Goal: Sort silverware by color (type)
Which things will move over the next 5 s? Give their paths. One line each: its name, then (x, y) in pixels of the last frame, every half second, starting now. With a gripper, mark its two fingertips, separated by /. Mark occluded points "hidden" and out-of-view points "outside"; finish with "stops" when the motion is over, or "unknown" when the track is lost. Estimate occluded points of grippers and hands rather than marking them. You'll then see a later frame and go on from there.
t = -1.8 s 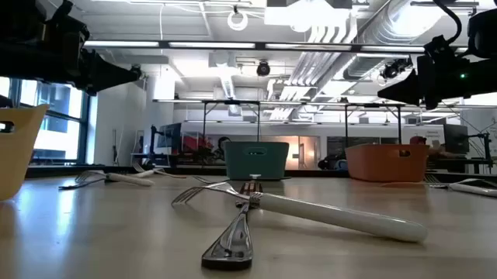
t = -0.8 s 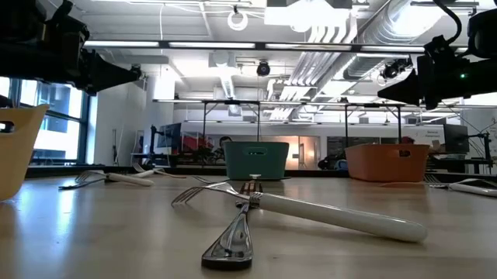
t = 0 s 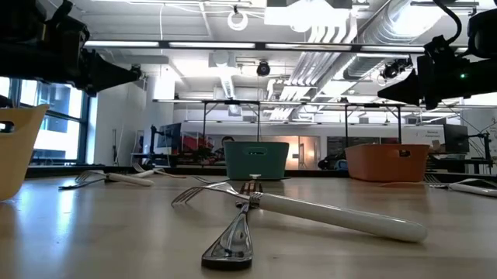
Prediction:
white-handled fork: (115, 177) (115, 177) (115, 177) (115, 177) (116, 178) (116, 178) (114, 177) (110, 178) (132, 159) (203, 120) hidden
robot's left gripper: (137, 77)/(137, 77) (130, 31)/(130, 31) (139, 75)/(139, 75) (130, 141)/(126, 141) (131, 176)/(121, 179) (132, 171)/(123, 173) (124, 169)/(114, 170) (111, 186)/(100, 188) (129, 164)/(127, 164) (208, 126)/(208, 126) (249, 93)/(250, 92)

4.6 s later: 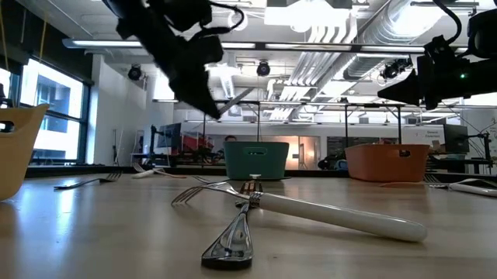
robot's left gripper: (223, 115)/(223, 114) (255, 96)/(256, 95) (256, 142)/(258, 141) (249, 153)/(251, 152) (247, 144)/(248, 144) (236, 105)/(236, 105) (189, 79)/(189, 79) (158, 85)/(158, 85) (157, 91)/(156, 91) (156, 91)/(156, 91) (156, 82)/(156, 82)
robot's right gripper: (378, 95)/(378, 95) (378, 95)/(378, 95) (378, 95)/(378, 95) (378, 95)/(378, 95) (378, 95)/(378, 95) (378, 95)/(378, 95) (378, 95)/(378, 95) (378, 95)/(378, 95) (378, 93)/(379, 93) (376, 70)/(376, 70) (372, 87)/(372, 87)

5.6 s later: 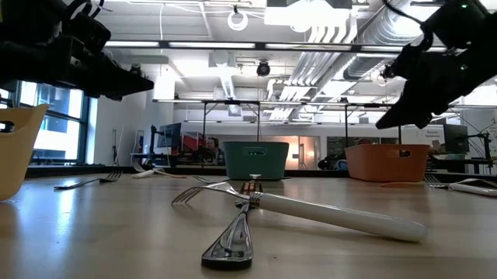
slim metal fork: (441, 184) (441, 184) (441, 184) (435, 177) (402, 144) (382, 124) hidden hidden hidden hidden hidden
robot's left gripper: (153, 84)/(153, 84) (153, 85)/(153, 85) (154, 86)/(154, 86) (153, 92)/(153, 92) (153, 94)/(153, 94) (153, 95)/(153, 95) (154, 97)/(154, 97) (154, 96)/(154, 96) (154, 96)/(154, 96) (155, 92)/(155, 92) (195, 102)/(195, 102)
robot's right gripper: (378, 127)/(378, 127) (400, 166)/(400, 166) (415, 193)/(413, 190) (414, 190)/(413, 190) (370, 137)/(370, 137) (367, 133)/(367, 133) (375, 150)/(375, 150) (370, 161)/(373, 161) (367, 134)/(369, 135) (341, 95)/(341, 96) (333, 65)/(333, 66)

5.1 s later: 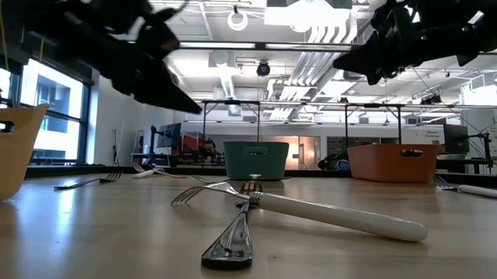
silver fork: (239, 180) (239, 180) (239, 180) (239, 180) (229, 177) (199, 149) (169, 110) hidden hidden hidden hidden
robot's left gripper: (203, 113)/(203, 113) (240, 139)/(240, 139) (237, 168)/(236, 170) (234, 178)/(233, 180) (228, 185)/(228, 186) (214, 155)/(213, 155) (83, 68)/(82, 68) outside outside outside outside

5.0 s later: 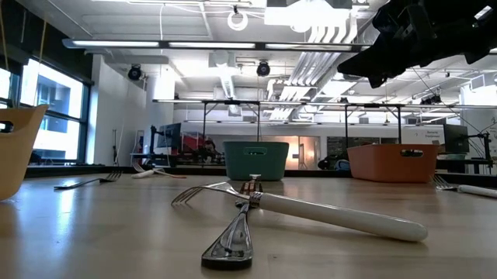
white-handled fork: (303, 210) (303, 210) (303, 210) (303, 210) (303, 210) (303, 210) (277, 200) (262, 154) (265, 88) (262, 115) (256, 140)
robot's left gripper: outside outside outside (207, 48)/(207, 48) (228, 125)/(225, 124) (249, 186)/(229, 195) (237, 202)/(225, 209) (230, 181)/(230, 181) (254, 99)/(255, 99) (258, 120)/(258, 120) (254, 145)/(254, 145)
robot's right gripper: (339, 68)/(339, 68) (339, 68)/(339, 68) (339, 71)/(339, 71) (340, 72)/(340, 72) (350, 82)/(350, 82) (349, 98)/(349, 98) stops

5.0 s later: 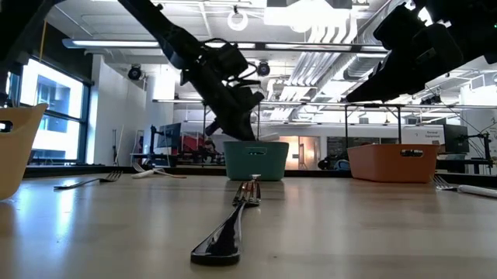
robot's left gripper: (254, 145)/(254, 145) (249, 151)/(249, 151) (250, 139)/(251, 139) (245, 97)/(245, 97) (204, 74)/(204, 73) (199, 79)/(199, 79) stops
robot's right gripper: (349, 98)/(349, 98) (349, 98)/(349, 98) (349, 99)/(349, 99) (356, 83)/(355, 83) (433, 89)/(427, 91) outside outside outside outside outside outside

